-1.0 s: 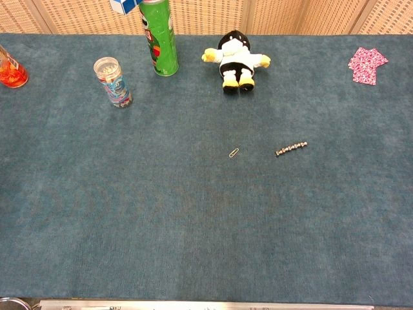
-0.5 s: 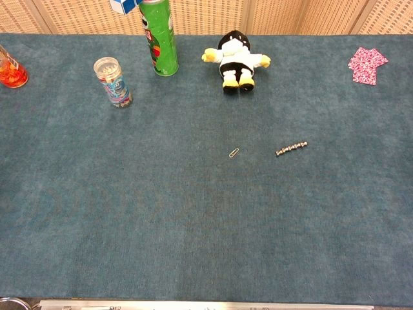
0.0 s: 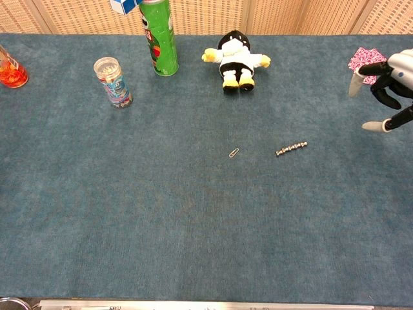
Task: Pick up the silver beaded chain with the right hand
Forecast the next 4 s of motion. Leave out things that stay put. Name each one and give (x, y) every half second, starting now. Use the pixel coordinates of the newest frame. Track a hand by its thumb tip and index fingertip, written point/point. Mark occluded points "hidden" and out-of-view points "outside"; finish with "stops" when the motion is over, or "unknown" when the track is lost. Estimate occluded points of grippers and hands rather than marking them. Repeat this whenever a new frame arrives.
silver beaded chain: (291, 149) (291, 149) (291, 149) (291, 149) (290, 147) (291, 147) (285, 144) (266, 131) (252, 135)
right robot hand: (363, 126)/(352, 96) (327, 134)/(318, 114) (315, 144)/(308, 130) (307, 149)/(302, 137) (300, 147)/(296, 139) (301, 148)/(298, 140) (296, 144)/(294, 136) (276, 131)/(275, 122) (261, 135)/(259, 127)

